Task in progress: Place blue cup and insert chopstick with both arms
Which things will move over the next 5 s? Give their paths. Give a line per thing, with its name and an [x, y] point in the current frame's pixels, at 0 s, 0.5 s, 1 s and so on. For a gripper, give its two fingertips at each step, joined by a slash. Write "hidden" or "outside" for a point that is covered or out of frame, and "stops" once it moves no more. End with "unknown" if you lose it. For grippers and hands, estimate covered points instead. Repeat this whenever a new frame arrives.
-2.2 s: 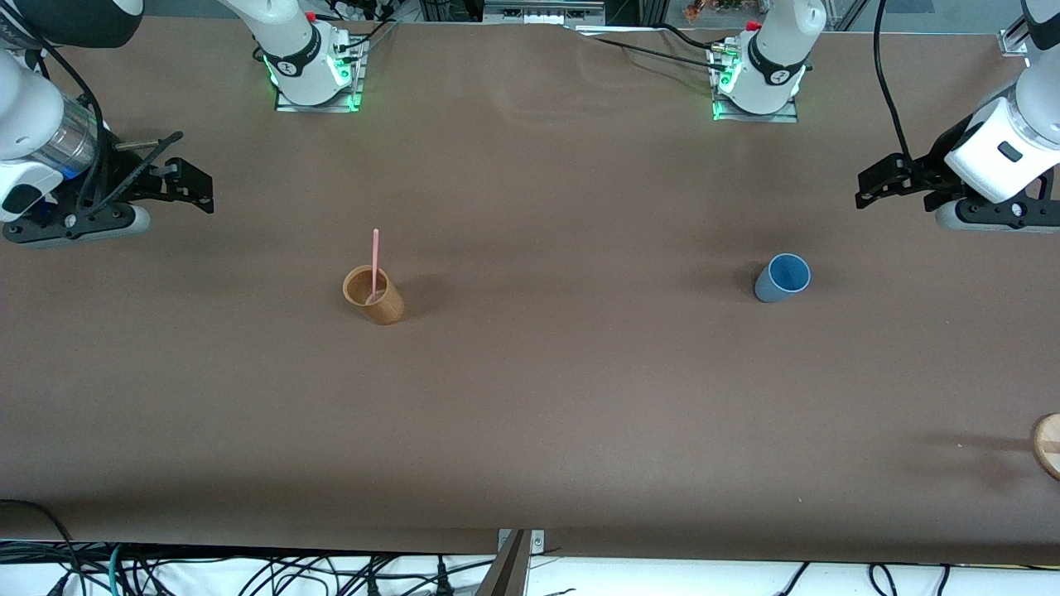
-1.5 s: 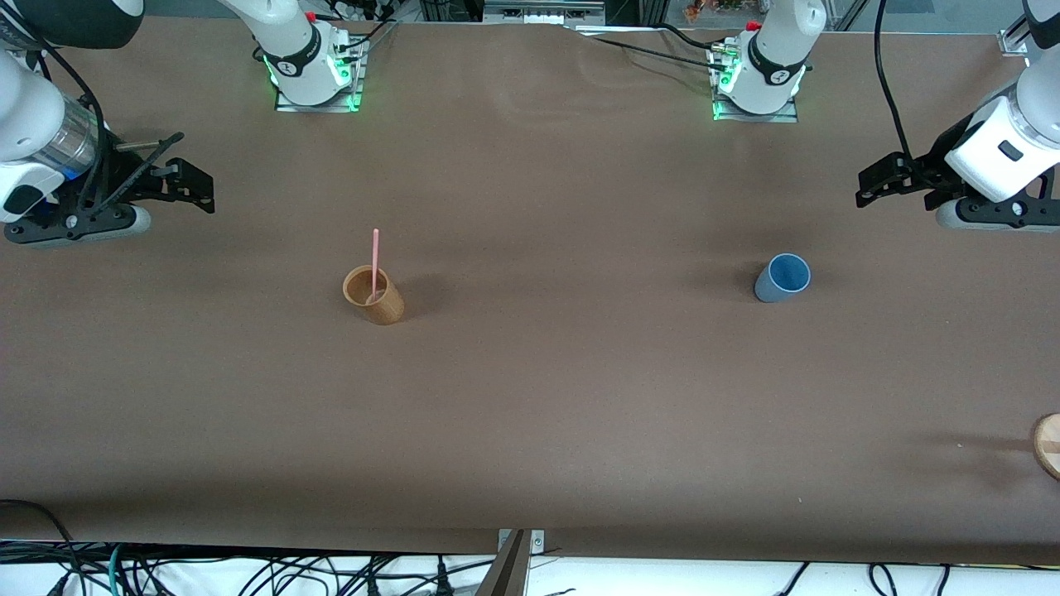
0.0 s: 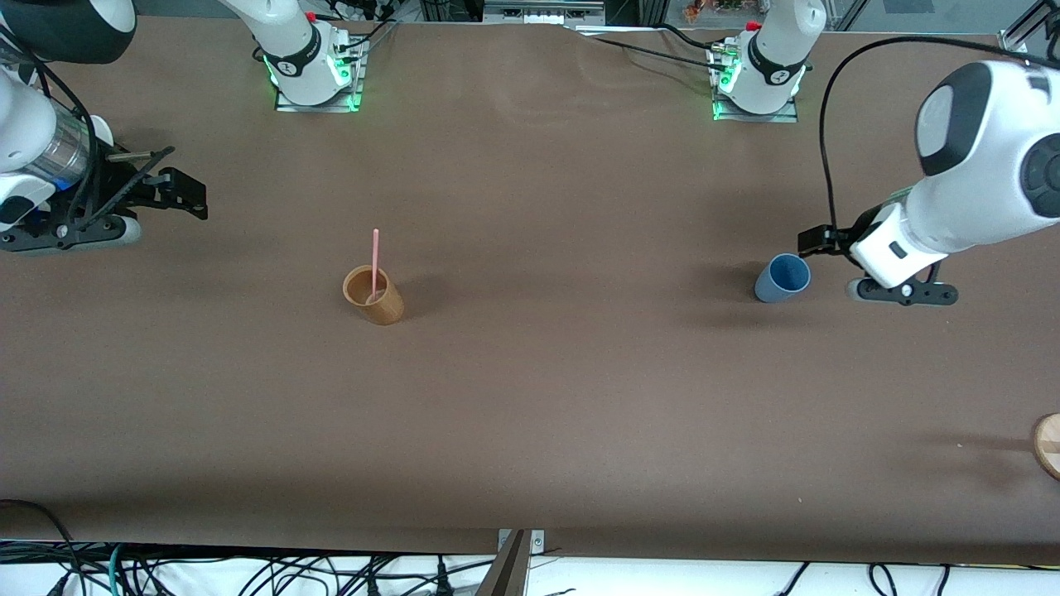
blue cup: [782, 278] [782, 278] [782, 278] [782, 278] [782, 278] [781, 278] [779, 277] [688, 273] [610, 274] [568, 278] [568, 278]
pink chopstick: [374, 272] [374, 272] [374, 272] [374, 272] [374, 272] [374, 272] [374, 272] [377, 273] [379, 267] [378, 252] [393, 241]
robot's left gripper: [802, 251]/[857, 256] [775, 269]/[826, 274] [763, 272]/[810, 276] [749, 270]/[794, 273] [739, 269]/[783, 272] [743, 272]/[770, 274] [757, 274]/[760, 275] [691, 277]/[694, 277] [562, 264]/[565, 264] [546, 277]/[548, 278] [531, 281]/[559, 280]
robot's right gripper: [139, 222]/[203, 215] [137, 228]/[200, 221] [181, 251]/[238, 243] [310, 259]/[355, 266] [349, 264]/[390, 276] [360, 264]/[392, 274] [370, 261]/[392, 268] [377, 255]/[390, 260] [380, 257]/[384, 258] [381, 236]/[385, 238] [394, 219]/[398, 221]

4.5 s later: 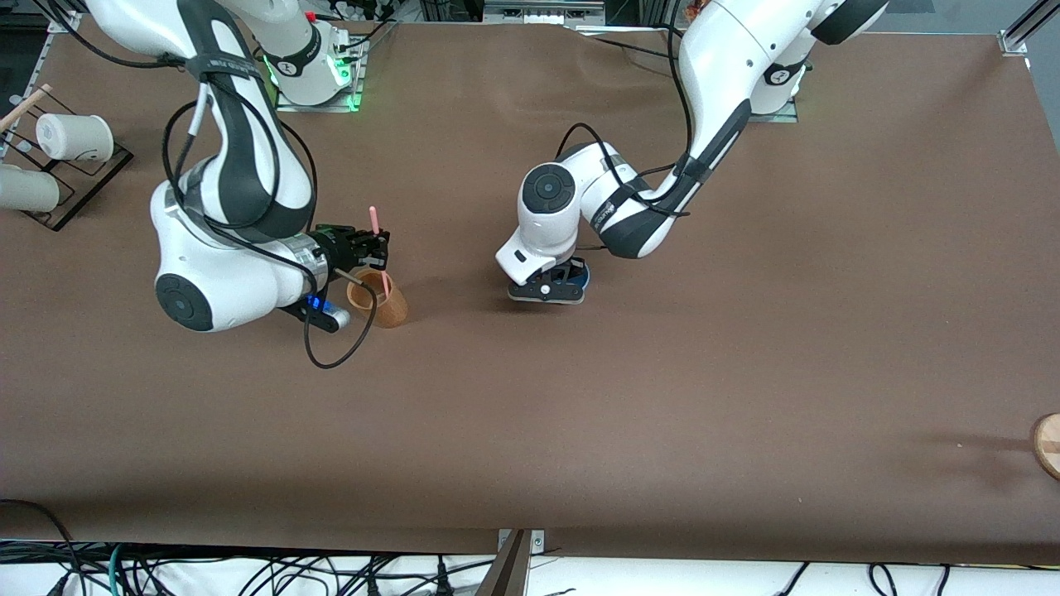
pink chopstick: [379, 250] [395, 240] [418, 233] [512, 237] [570, 240] [581, 248] [584, 256] [588, 265] stops
robot's left gripper: [546, 277]/[548, 278] [529, 280]/[559, 280] [550, 263]/[602, 263] [731, 263]/[794, 260] [893, 221]/[961, 220] [877, 186]/[942, 190] [868, 188]/[933, 193] stops
robot's right gripper: [382, 234]/[386, 236] [395, 219]/[398, 221] [420, 215]/[424, 218] [535, 223]/[537, 226] [585, 227]/[587, 230] [594, 229]/[596, 233] [591, 232]/[596, 242] [575, 223]/[595, 265] [494, 235]/[531, 268] [352, 245]/[406, 254] [181, 252]/[242, 237]

